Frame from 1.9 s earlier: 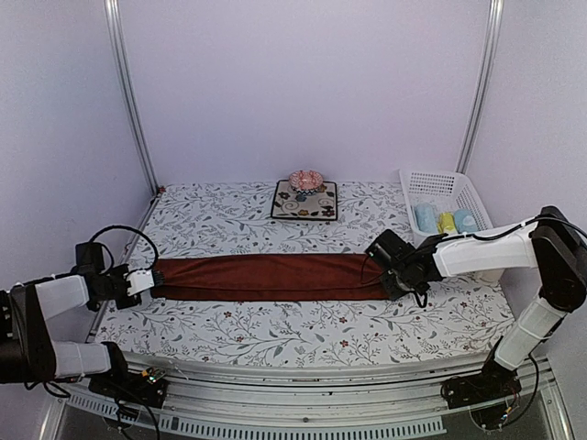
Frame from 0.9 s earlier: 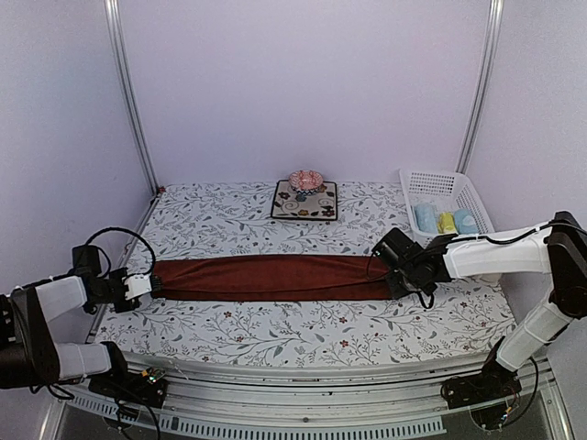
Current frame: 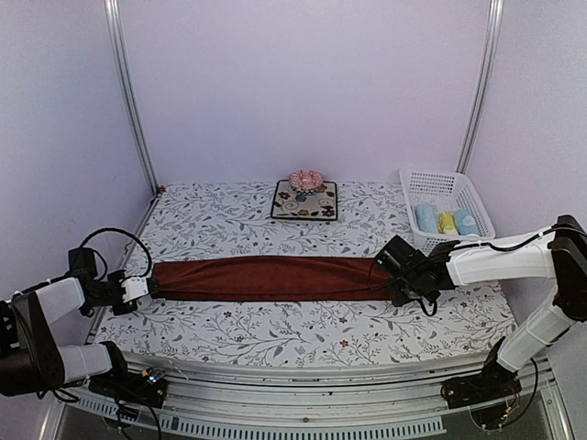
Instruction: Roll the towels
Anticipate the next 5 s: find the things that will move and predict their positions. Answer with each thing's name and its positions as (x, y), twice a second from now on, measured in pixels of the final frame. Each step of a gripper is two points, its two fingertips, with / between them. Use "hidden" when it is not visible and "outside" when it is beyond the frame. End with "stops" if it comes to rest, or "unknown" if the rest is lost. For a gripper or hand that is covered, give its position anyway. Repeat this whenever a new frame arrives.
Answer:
dark red towel: (273, 279) (273, 279) (273, 279) (273, 279) (273, 279) (273, 279) (271, 278) (264, 277) stops
robot's left gripper: (147, 291)/(147, 291) (145, 288)/(147, 301) (132, 252)/(142, 283) (140, 252)/(150, 264) (152, 261)/(160, 266) (155, 263)/(160, 265) (161, 266)/(161, 266) (151, 254)/(151, 254) (136, 235)/(151, 243) (160, 248)/(169, 276) (170, 275)/(172, 297)
robot's right gripper: (403, 287)/(404, 287) (399, 293)/(409, 289) (380, 283)/(411, 274) (380, 261)/(404, 260) (383, 256)/(405, 257) (380, 256)/(401, 258) (379, 257)/(399, 259) (378, 257)/(398, 259) (368, 257)/(393, 253) (334, 263)/(352, 246) (314, 293)/(324, 276)

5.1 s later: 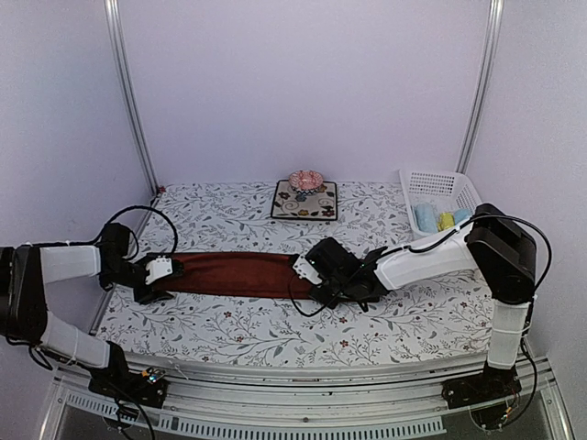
dark red towel: (260, 276) (260, 276) (260, 276) (260, 276) (260, 276) (260, 276) (260, 276) (260, 276) (260, 276) (265, 276) (287, 274)
robot's left gripper: (169, 277)/(172, 297) (167, 275)/(171, 294) (163, 269)/(167, 288) (156, 270)/(159, 285) (151, 266)/(155, 280) (148, 256)/(154, 275) (162, 237)/(170, 259) (172, 253)/(181, 276) (173, 248)/(184, 271) (174, 245)/(185, 269) (170, 244)/(182, 269)
robot's right gripper: (314, 292)/(324, 275) (315, 290)/(318, 284) (318, 292)/(319, 291) (318, 294)/(318, 293) (318, 296)/(318, 296) (307, 308)/(314, 285) (350, 250)/(374, 241) (373, 273)/(398, 276) (363, 273)/(380, 277) (368, 279)/(369, 279) (400, 245)/(401, 245)

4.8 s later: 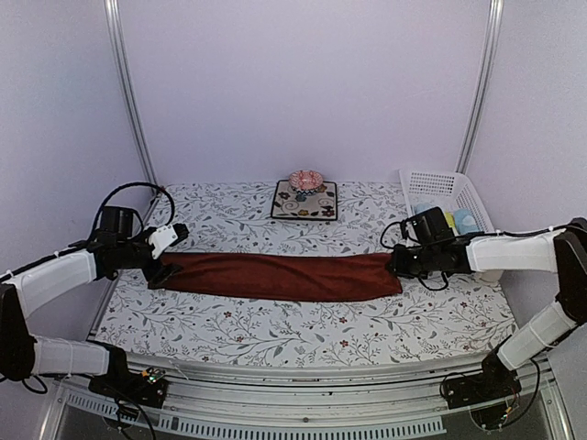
dark red towel: (277, 277) (301, 268) (286, 267) (269, 269) (261, 270) (259, 269) (261, 266) (259, 269) stops
robot's left gripper: (170, 243)/(182, 268) (169, 246)/(182, 271) (168, 251)/(181, 276) (156, 253)/(172, 275) (153, 256)/(169, 276) (156, 252)/(171, 273) (158, 250)/(173, 270) (174, 251)/(186, 268) (184, 259)/(194, 272) (191, 249)/(199, 257) (189, 242)/(197, 244)
robot's right gripper: (388, 266)/(388, 266) (407, 227)/(407, 227) (315, 224)/(315, 225) (256, 236)/(257, 236) (240, 247)/(240, 247) (233, 251)/(233, 251) (254, 216)/(255, 216) (237, 249)/(238, 249) (209, 254)/(218, 256) (210, 240)/(219, 242) (224, 255)/(241, 225)

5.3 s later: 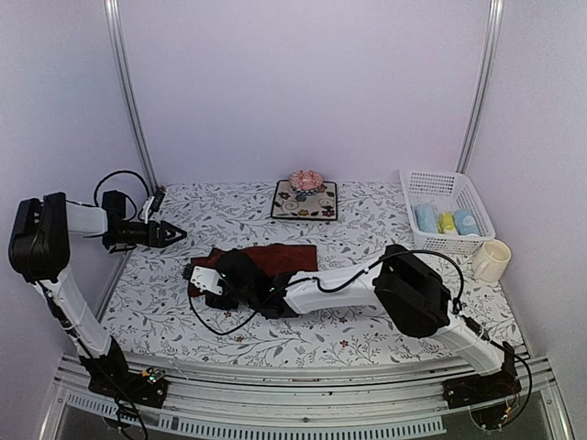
dark red towel: (257, 271) (257, 271) (257, 271) (257, 271) (262, 271) (291, 270) (307, 269) stops
robot's left gripper: (175, 233)/(185, 234) (171, 232)/(182, 233) (176, 236)/(187, 238) (177, 237)/(188, 239) (176, 236)/(188, 239) (176, 236)/(188, 239) (183, 231)/(196, 236) (196, 218)/(210, 225) (196, 222)/(210, 229) stops
robot's right gripper: (209, 288)/(219, 260) (222, 281)/(233, 258) (268, 228)/(290, 218) (311, 256)/(329, 257) (306, 266)/(315, 268) (342, 263)/(343, 263) (360, 256)/(376, 252) (280, 262)/(297, 244) (271, 269)/(283, 256) (274, 260)/(275, 260) (273, 240)/(273, 240)

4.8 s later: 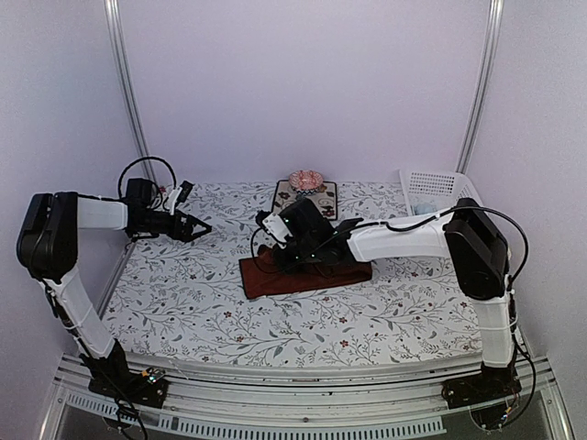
robot's left gripper: (197, 223)/(210, 229) (214, 223)/(226, 229) (220, 231)/(231, 237) (220, 230)/(232, 238) (233, 242)/(244, 250) (242, 246)/(250, 253) (247, 255)/(254, 261) (249, 260)/(250, 261) (245, 256)/(245, 256) (239, 253)/(241, 255) (233, 217)/(243, 231)
robot's right gripper: (275, 252)/(275, 252) (269, 243)/(269, 243) (259, 264)/(259, 264) (250, 281)/(250, 281) (248, 298)/(257, 284) (292, 257)/(308, 246) (329, 258)/(347, 251) (341, 269)/(359, 262) (345, 271)/(363, 264) (344, 272)/(362, 265) (339, 258)/(361, 251)

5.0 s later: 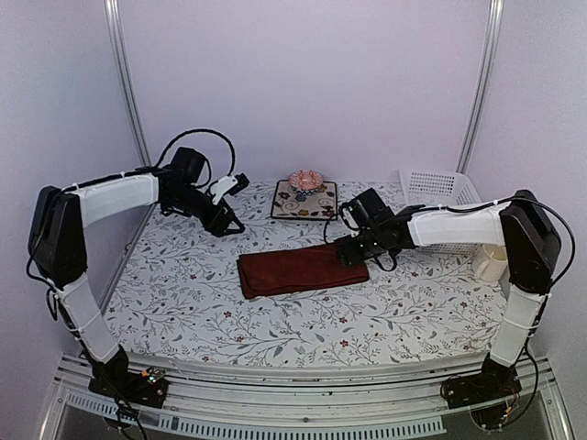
robot's left gripper: (234, 217)/(244, 231) (256, 269)/(261, 290) (252, 270)/(255, 288) (249, 279)/(250, 298) (252, 279)/(251, 298) (252, 282)/(251, 296) (253, 283)/(252, 297) (253, 286)/(253, 294) (253, 289)/(253, 289) (250, 288)/(250, 288) (245, 298)/(245, 299)
robot's right gripper: (339, 254)/(361, 247) (340, 230)/(362, 226) (339, 243)/(360, 239) (339, 248)/(360, 244) stops

